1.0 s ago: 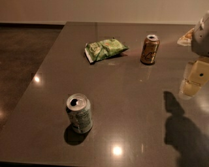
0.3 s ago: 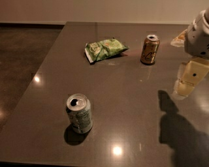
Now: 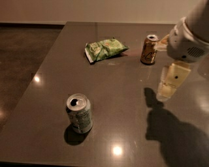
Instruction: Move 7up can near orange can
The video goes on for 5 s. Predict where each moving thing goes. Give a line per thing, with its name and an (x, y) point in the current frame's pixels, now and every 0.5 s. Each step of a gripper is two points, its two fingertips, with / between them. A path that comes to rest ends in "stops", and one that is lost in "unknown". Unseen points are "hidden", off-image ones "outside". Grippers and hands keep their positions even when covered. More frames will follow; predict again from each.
silver-green 7up can: (79, 114) (79, 114) (79, 114) (79, 114) (79, 114) (79, 114) (84, 108) (90, 99) (105, 85) (123, 69) (136, 59)
robot gripper: (160, 99)/(155, 48) (136, 107)/(128, 56) (113, 120)/(102, 67) (104, 132)/(89, 76) (95, 140)/(79, 83) (82, 134)/(72, 91) (81, 123)/(74, 89) (85, 109)/(80, 84) (99, 92)/(95, 71) (116, 74)/(115, 55) (128, 61)/(130, 45)

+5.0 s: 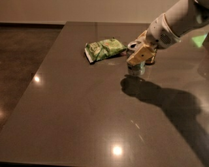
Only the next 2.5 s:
silver-green 7up can: (136, 59) (145, 56) (151, 57) (154, 60) (153, 62) (153, 62)
robot gripper: (128, 61)/(130, 45) (137, 58)/(140, 42) (143, 58)/(146, 44) (146, 60)/(150, 47) (146, 62)/(150, 48) (146, 63)/(149, 48)

